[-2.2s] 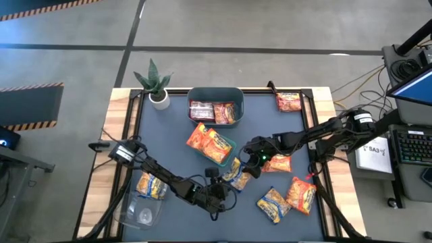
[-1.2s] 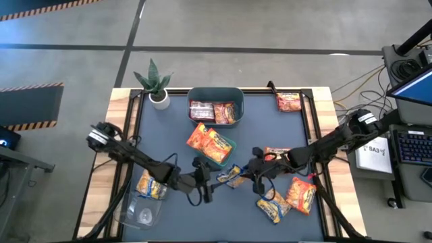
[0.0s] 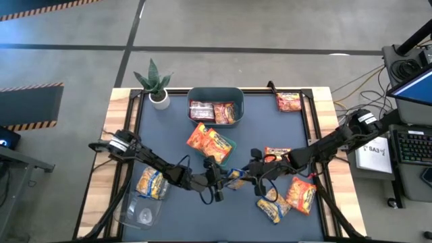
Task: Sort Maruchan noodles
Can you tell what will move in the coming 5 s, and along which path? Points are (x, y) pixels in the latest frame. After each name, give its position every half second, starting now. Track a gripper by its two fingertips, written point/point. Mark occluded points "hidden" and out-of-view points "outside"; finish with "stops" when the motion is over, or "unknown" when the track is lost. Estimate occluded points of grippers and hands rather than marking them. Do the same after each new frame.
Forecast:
blue and yellow noodle packet: (235, 179) (221, 184) (208, 190) (168, 188) (146, 202) (144, 206) stops
robot's left gripper: (232, 173)/(233, 177) (229, 178)/(230, 180) (201, 185)/(201, 187) (164, 183)/(163, 186) (143, 199)/(142, 201) (141, 203)/(140, 205) (140, 208)/(139, 210) (139, 211)/(138, 213) (142, 209)/(138, 215) (138, 215)/(134, 222) (144, 190)/(143, 194)
robot's right gripper: (240, 179)/(240, 171) (242, 179)/(240, 165) (249, 173)/(246, 157) (246, 173)/(244, 157) (243, 175)/(241, 159) stops

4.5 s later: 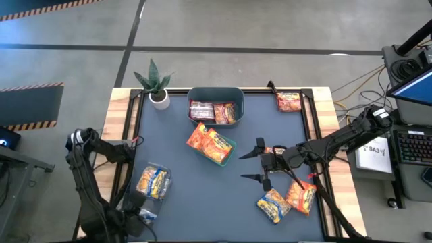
orange noodle packet: (277, 160) (277, 160) (277, 160) (277, 160) (277, 160) (277, 160) (276, 160) (273, 159) (264, 159) (259, 160) (257, 159)
robot's left gripper: (138, 215)/(134, 222) (144, 190)/(143, 194) (161, 189)/(161, 189) (178, 191)/(178, 191) (193, 174)/(193, 174) (199, 138)/(199, 138) (203, 143)/(203, 143) stops
robot's right gripper: (241, 175)/(239, 159) (241, 175)/(239, 160) (240, 167)/(241, 153) (245, 159)/(250, 150) (259, 158)/(267, 152) (277, 159)/(287, 154) (286, 162)/(295, 157) (276, 162)/(284, 159) (269, 157)/(274, 155) (268, 155)/(269, 155) (265, 150)/(265, 150)

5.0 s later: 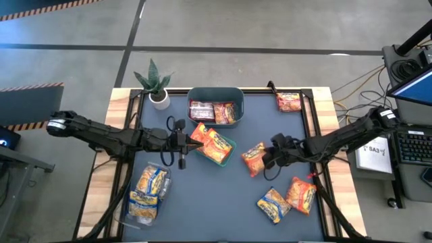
robot's left gripper: (203, 144)/(203, 144) (203, 145)/(203, 145) (226, 155)/(226, 155) (246, 162)/(246, 162) (250, 162)/(250, 162) (249, 162)/(249, 162) stops
robot's right gripper: (265, 150)/(265, 150) (258, 150)/(258, 150) (267, 156)/(267, 156) (274, 160)/(274, 160) (276, 159)/(277, 159) (273, 161)/(280, 158) (267, 161)/(275, 158) (265, 158)/(272, 155) (261, 159)/(268, 156) stops

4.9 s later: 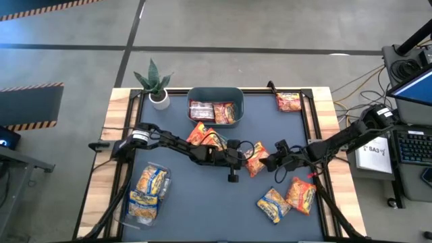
orange noodle packet: (256, 159) (255, 159) (254, 160) (250, 158) (244, 149) (234, 145) (224, 143) (218, 141) stops
robot's left gripper: (246, 162)/(246, 162) (246, 162)/(246, 162) (250, 160)/(250, 160) (242, 156)/(242, 156) (208, 134)/(208, 134) (192, 127)/(192, 127) (187, 130)/(187, 130) stops
robot's right gripper: (259, 160)/(265, 157) (261, 158)/(263, 157) (260, 160)/(262, 157) (257, 158)/(259, 154) (250, 150)/(252, 145) (240, 144)/(241, 139) (226, 140)/(225, 135) (223, 141)/(220, 136) stops

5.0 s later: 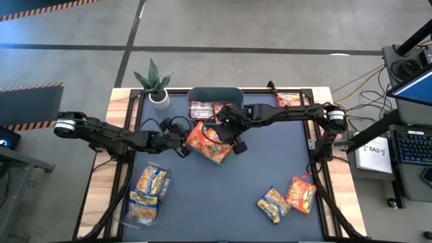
robot's left gripper: (190, 131)/(190, 131) (190, 131)/(190, 131) (189, 130)/(189, 130) (188, 130)/(188, 130) (198, 134)/(198, 134) (204, 133)/(204, 133) (203, 132)/(203, 132) (201, 130)/(201, 130) (202, 141)/(202, 141) (204, 138)/(204, 138) (200, 135)/(200, 135)
robot's right gripper: (222, 141)/(220, 136) (221, 141)/(218, 130) (221, 137)/(220, 129) (221, 139)/(221, 139) (222, 139)/(222, 139) (219, 139)/(219, 139) (217, 139)/(217, 138) (217, 142)/(217, 142) (216, 139)/(216, 139) (222, 141)/(222, 141) (233, 141)/(233, 141)

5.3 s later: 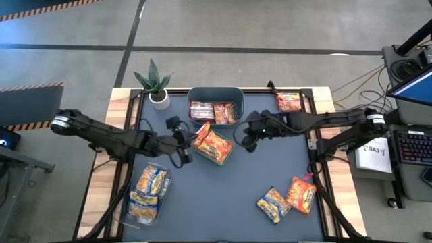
red noodle packet: (289, 102) (289, 102) (289, 102) (289, 102) (289, 102) (287, 102) (286, 103) (275, 106) stops
robot's left gripper: (198, 135)/(198, 135) (191, 133)/(191, 133) (179, 130)/(179, 130) (176, 128)/(176, 128) stops
robot's right gripper: (244, 131)/(244, 131) (261, 111)/(261, 111) (274, 101)/(274, 101) (270, 105)/(278, 102) (274, 103)/(281, 100) (278, 101)/(281, 100) (276, 102)/(276, 101) (266, 101)/(266, 101) (268, 107)/(270, 106) (262, 106)/(271, 103) (264, 106)/(270, 103)

